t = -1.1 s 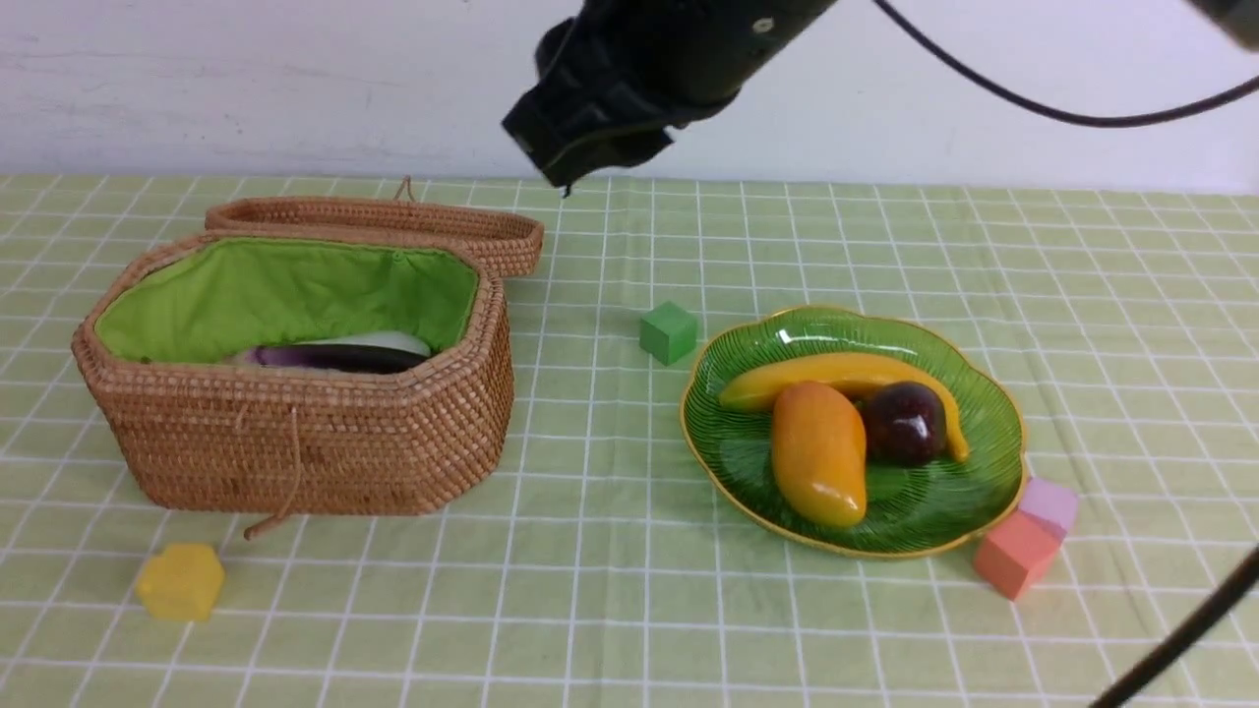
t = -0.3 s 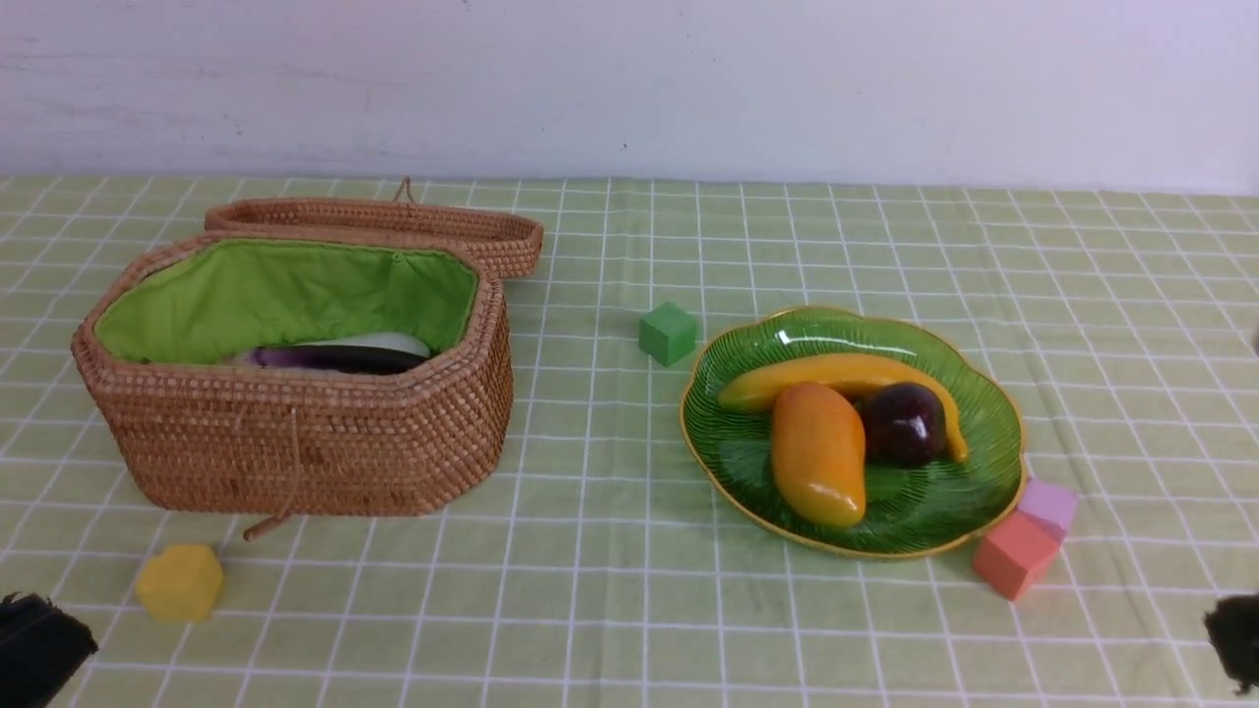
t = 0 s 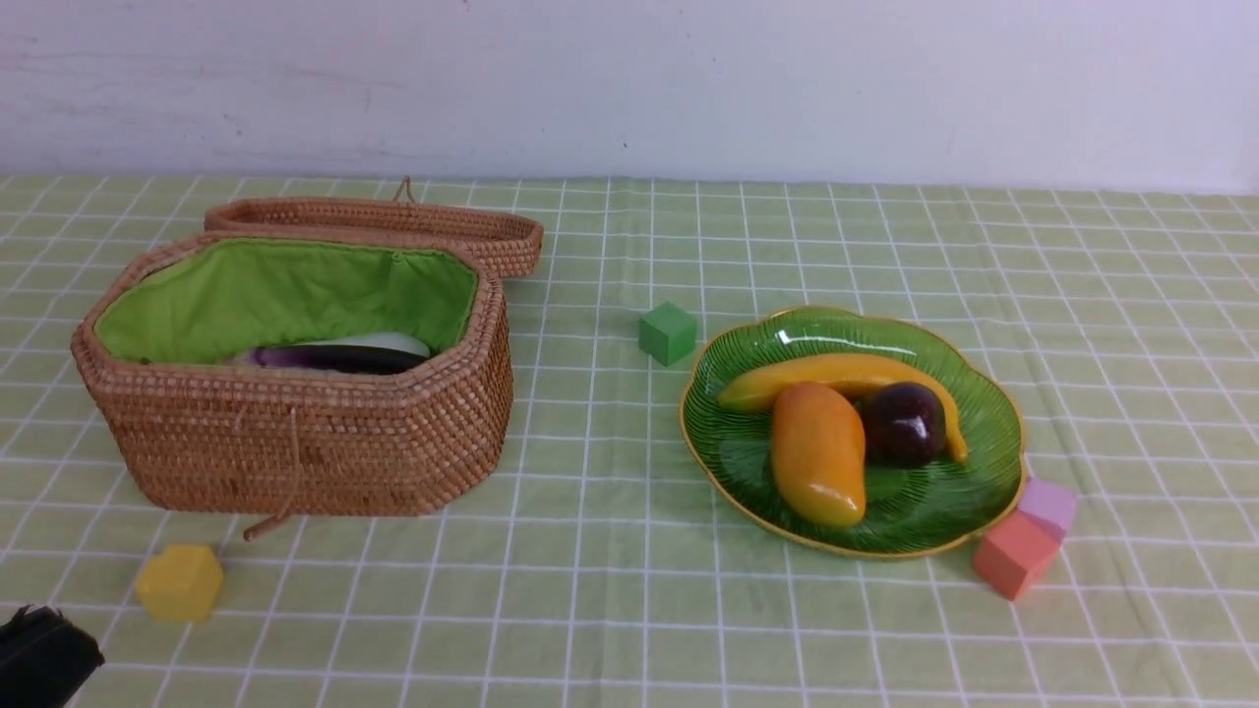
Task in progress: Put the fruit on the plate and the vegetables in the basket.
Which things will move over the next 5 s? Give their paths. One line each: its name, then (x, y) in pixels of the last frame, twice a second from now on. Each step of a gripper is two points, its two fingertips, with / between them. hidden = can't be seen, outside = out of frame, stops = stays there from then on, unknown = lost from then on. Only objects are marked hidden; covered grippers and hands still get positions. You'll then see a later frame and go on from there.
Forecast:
robot's left gripper: (70, 642)/(72, 643) (71, 643)/(74, 647) (70, 643)/(75, 648) (69, 642)/(76, 649) (68, 642)/(78, 650) (68, 641)/(80, 651) outside outside stops

